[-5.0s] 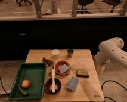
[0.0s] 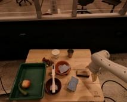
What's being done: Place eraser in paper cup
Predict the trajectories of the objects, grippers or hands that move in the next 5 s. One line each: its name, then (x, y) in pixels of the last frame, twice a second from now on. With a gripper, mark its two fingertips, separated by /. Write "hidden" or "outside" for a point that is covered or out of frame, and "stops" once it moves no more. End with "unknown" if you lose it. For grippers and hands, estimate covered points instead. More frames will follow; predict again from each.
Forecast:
robot's right gripper: (93, 81)/(86, 69) (93, 81)/(86, 69) (93, 81)/(85, 69) (93, 81)/(85, 69) (92, 81)/(85, 69) (92, 81)/(84, 70) (92, 81)/(84, 70) stops

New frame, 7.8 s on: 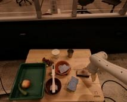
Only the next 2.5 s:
robot's right gripper: (93, 81)/(84, 71) (93, 81)/(84, 71) (93, 81)/(83, 71) (92, 81)/(84, 70) (90, 80)/(82, 69) (88, 80)/(83, 71)

